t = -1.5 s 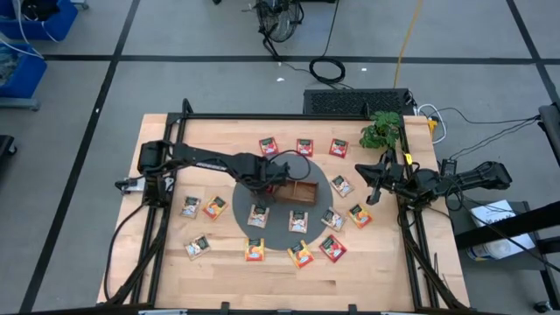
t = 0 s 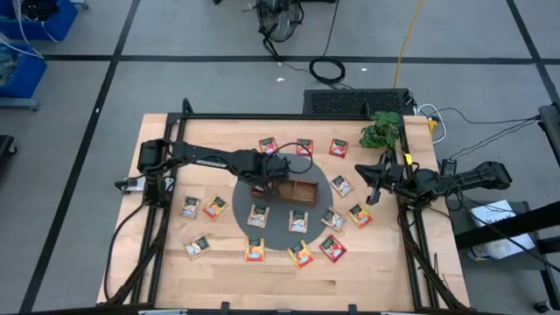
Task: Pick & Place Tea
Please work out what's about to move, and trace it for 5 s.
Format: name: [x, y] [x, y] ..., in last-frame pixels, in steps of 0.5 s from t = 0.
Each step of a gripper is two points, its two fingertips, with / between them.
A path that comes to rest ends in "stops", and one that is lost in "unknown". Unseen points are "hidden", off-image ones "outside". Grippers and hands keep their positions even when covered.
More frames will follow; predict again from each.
robot's left gripper: [265, 175]/[265, 175] [257, 170]/[257, 171] [265, 137]/[271, 144] [262, 133]/[274, 139] [261, 144]/[273, 151] [259, 147]/[271, 154] [263, 153]/[266, 155] [257, 150]/[257, 150] [271, 146]/[272, 148] [268, 141]/[276, 153] [263, 144]/[271, 152]

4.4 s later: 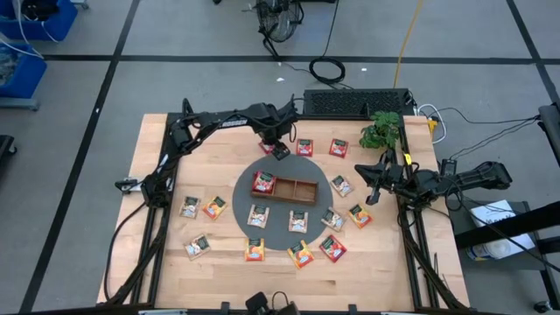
red tea bag: [269, 146] [266, 144] [265, 144] hidden hidden [261, 178] [262, 179] [263, 180] hidden hidden hidden
robot's left gripper: [270, 141]/[277, 152] [263, 143]/[271, 152] [265, 150]/[266, 151] [269, 143]/[269, 143] [271, 167]/[271, 168] [270, 183]/[270, 184] [267, 184]/[268, 184] [264, 183]/[268, 185] [266, 179]/[277, 188] [258, 176]/[263, 186] [264, 183]/[265, 184]

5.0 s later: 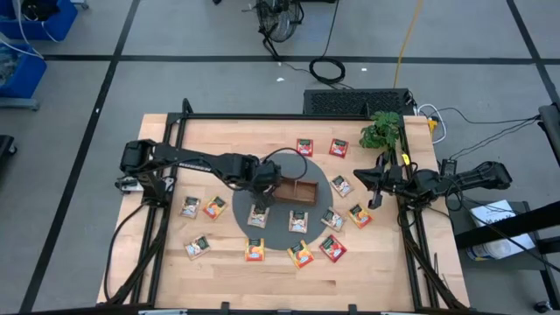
red tea bag: [339, 148] [339, 148] [339, 148] [339, 148] [339, 148] [339, 148] [339, 148] [338, 148] [337, 149] [328, 151] [309, 152]
robot's left gripper: [264, 183]/[265, 184] [265, 187]/[265, 187] [270, 173]/[270, 174] [242, 172]/[242, 173] [238, 166]/[238, 168] [237, 161]/[238, 162] stops
robot's right gripper: [352, 174]/[352, 174] [352, 174]/[352, 174] [351, 175]/[351, 175] [351, 176]/[351, 175] [351, 167]/[351, 167] [336, 147]/[343, 140] [335, 143]/[345, 139] [333, 154]/[343, 152] [337, 160]/[343, 158] [337, 152]/[337, 152] [310, 152]/[311, 152]

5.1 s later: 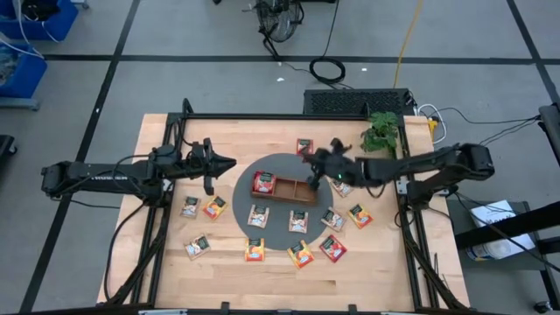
red tea bag: [305, 152] [301, 161] [301, 161] [301, 161] [302, 165] [303, 170] [302, 171] [302, 171] [301, 171] [286, 173] [264, 176]
robot's left gripper: [237, 160]/[238, 162] [237, 156]/[237, 158] [239, 158]/[239, 160] [248, 155]/[249, 157] [289, 165]/[290, 179] [291, 165]/[293, 175] [294, 168]/[300, 176] [295, 168]/[300, 177] [296, 171]/[298, 174] [288, 172]/[288, 172] [250, 174]/[250, 174]
robot's right gripper: [305, 156]/[305, 156] [299, 161]/[299, 161] [298, 161]/[299, 161] [298, 161]/[299, 160] [297, 165]/[298, 164] [298, 171]/[298, 170] [298, 172]/[298, 171] [298, 172]/[299, 172] [298, 172]/[299, 172] [297, 175]/[300, 169] [299, 179]/[303, 170]

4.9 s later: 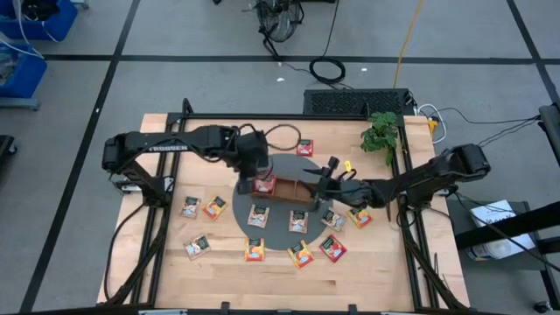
robot's left gripper: [256, 173]/[256, 173] [253, 186]/[253, 186] [257, 182]/[257, 182] [256, 184]/[256, 184] [256, 184]/[256, 186] [262, 174]/[262, 180] [260, 160]/[259, 175] [248, 153]/[247, 171] stops
robot's right gripper: [298, 179]/[302, 169] [303, 182]/[306, 172] [303, 182]/[306, 173] [303, 182]/[306, 173] [303, 182]/[306, 173] [303, 182]/[306, 173] [304, 180]/[308, 171] [305, 140]/[310, 134] [300, 144]/[308, 136] [300, 151]/[309, 145] [307, 161]/[315, 155]

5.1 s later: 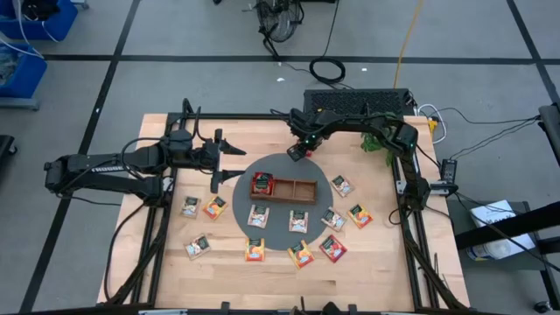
red tea bag: [305, 149] [304, 150] hidden hidden [292, 157] [292, 157] [292, 157] [292, 157] [292, 157] [291, 157] [284, 159]
robot's left gripper: [248, 153]/[247, 171] [248, 153]/[247, 171] [248, 153]/[247, 171] [248, 149]/[248, 167] [248, 138]/[251, 154] [270, 146]/[274, 159] [289, 157]/[293, 171] [289, 153]/[294, 167] [289, 150]/[294, 162] [291, 157]/[291, 157] [280, 158]/[280, 158]
robot's right gripper: [308, 160]/[314, 156] [311, 158]/[311, 158] [301, 146]/[301, 145] [290, 160]/[291, 159] [290, 160]/[290, 159] [290, 160]/[290, 159] [290, 160]/[290, 159] [289, 161]/[289, 160] [289, 160]/[289, 160] [289, 161]/[289, 159] [295, 166]/[300, 160]

